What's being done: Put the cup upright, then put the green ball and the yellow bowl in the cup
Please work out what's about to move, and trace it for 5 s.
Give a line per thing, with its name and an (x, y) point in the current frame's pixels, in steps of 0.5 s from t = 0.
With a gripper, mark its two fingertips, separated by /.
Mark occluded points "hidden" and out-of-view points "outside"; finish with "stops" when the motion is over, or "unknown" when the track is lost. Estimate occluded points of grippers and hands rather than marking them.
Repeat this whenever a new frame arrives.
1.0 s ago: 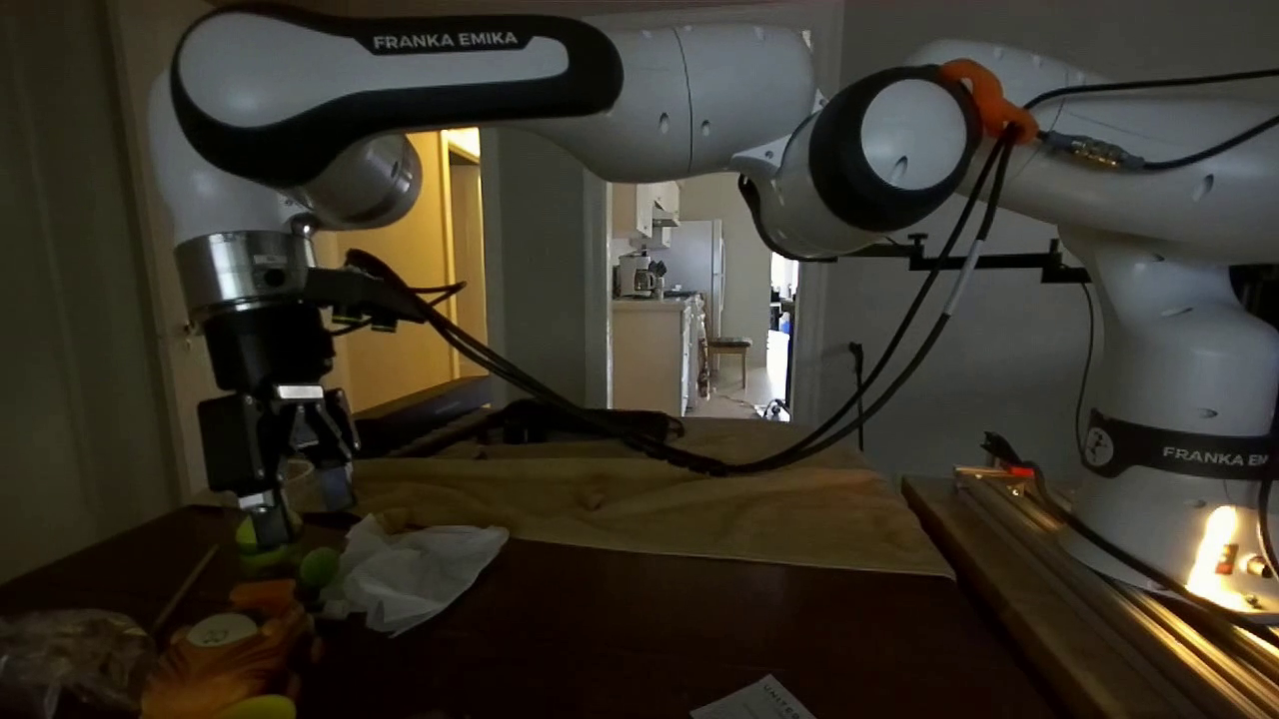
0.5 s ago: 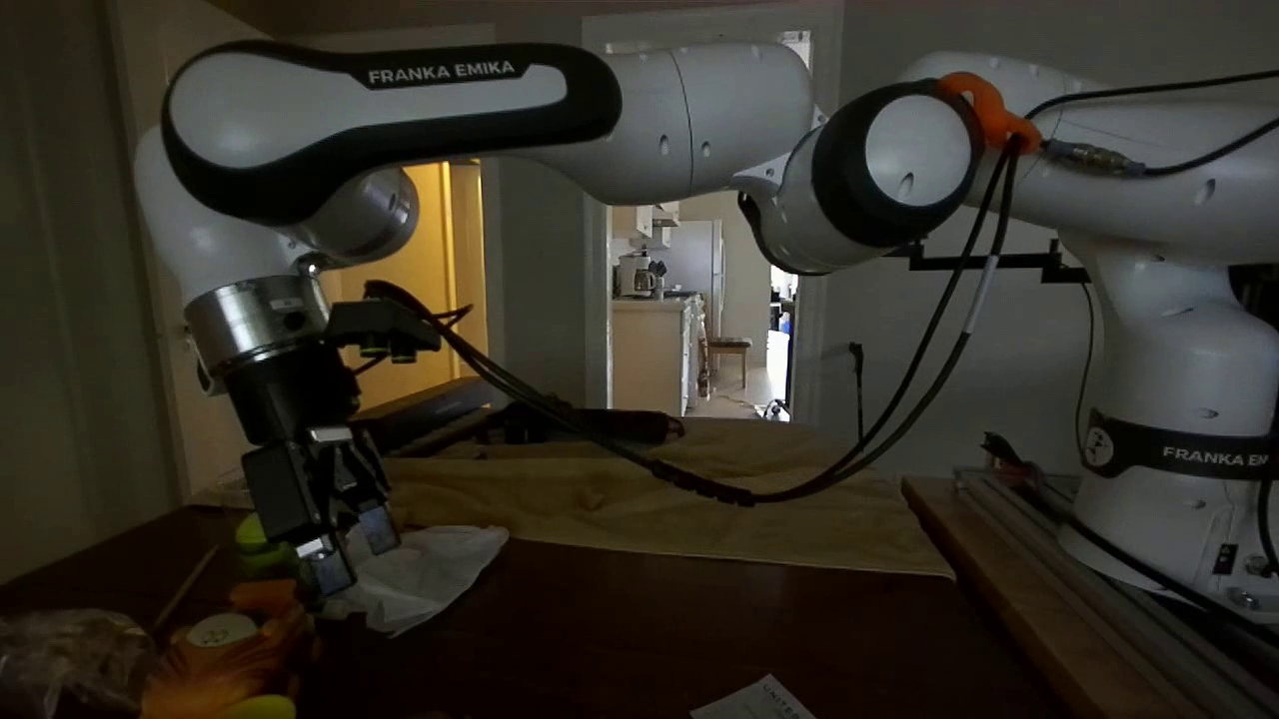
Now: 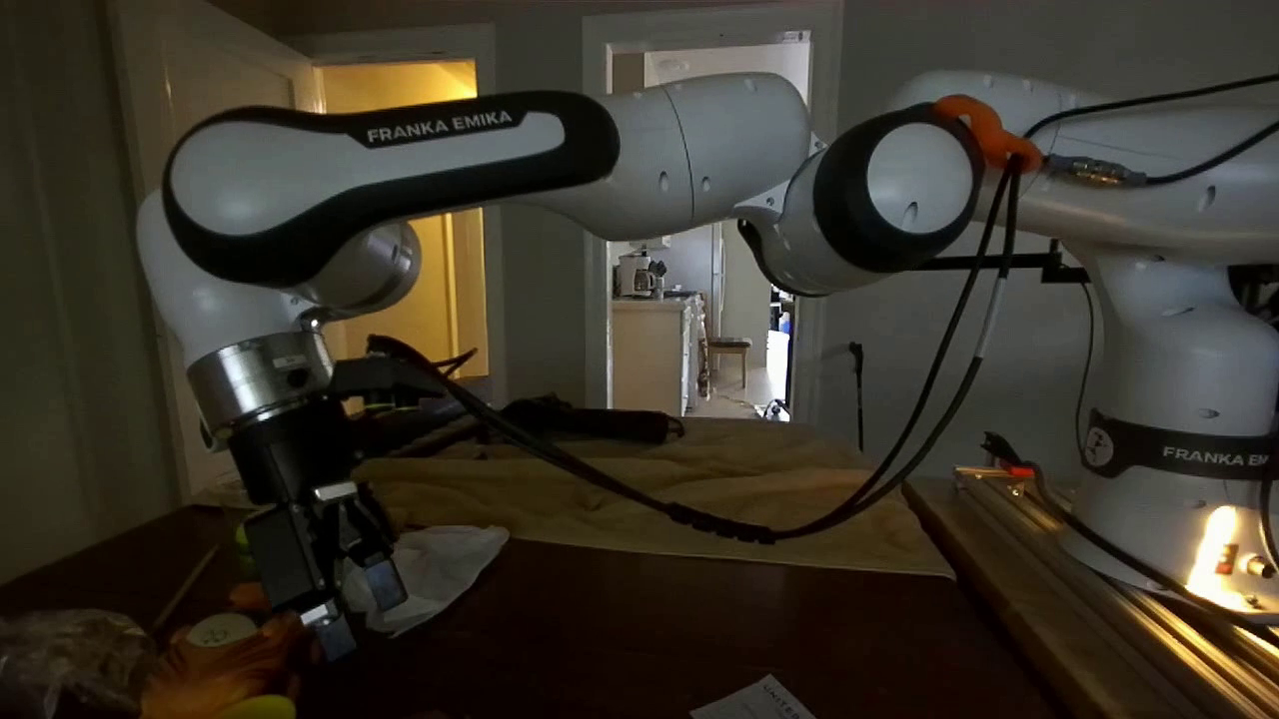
yellow bowl: (256, 713) (256, 713) (256, 713) (256, 713) (275, 713) (272, 711) (211, 620) (249, 475) (294, 425) (299, 433) (282, 444)
gripper: (398, 602)/(354, 649) (346, 648)/(286, 708) (312, 660)/outside (331, 677)/outside (327, 703)/outside (311, 714)/outside (255, 629)/(248, 635) (268, 442)/(260, 444) (335, 420)/(329, 421) (323, 438)/(317, 440) (310, 442)/(304, 444)

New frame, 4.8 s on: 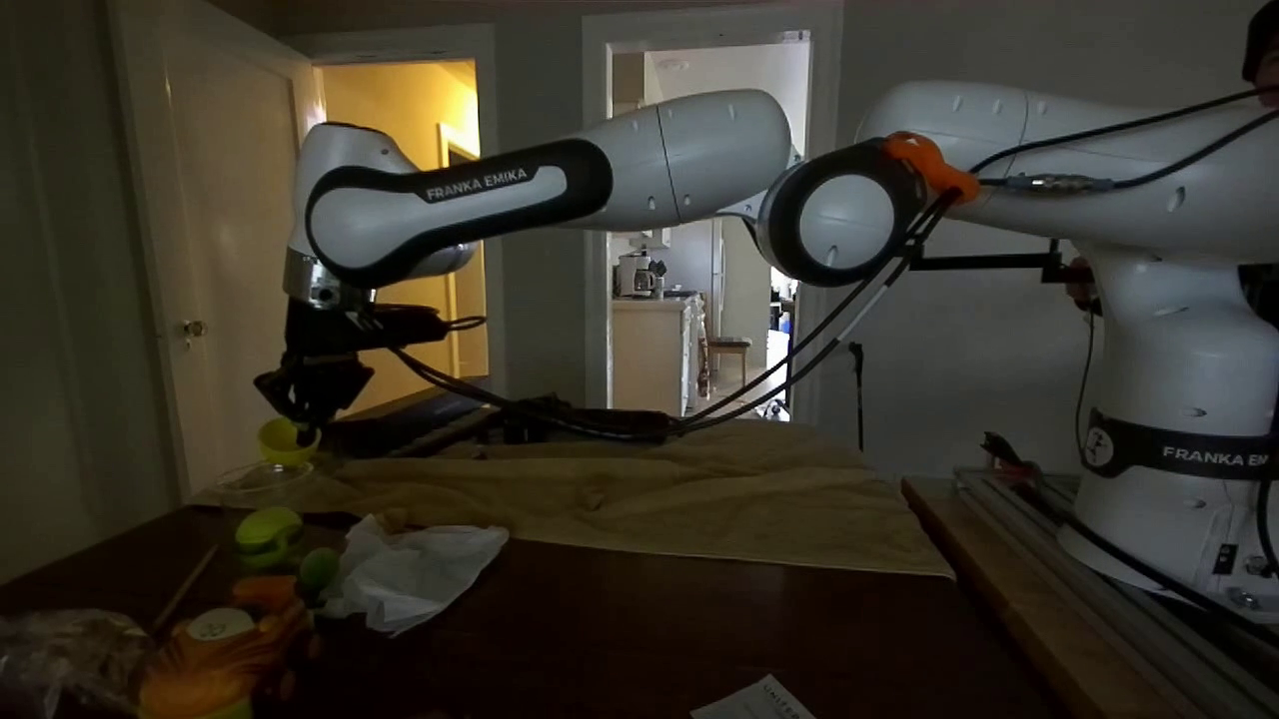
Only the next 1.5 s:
yellow bowl: (288, 441) (274, 447) (263, 456) (271, 487)
gripper: (314, 442)/(307, 444) (302, 442)/(296, 444) (284, 451)/(278, 454) (299, 446)/(261, 464)

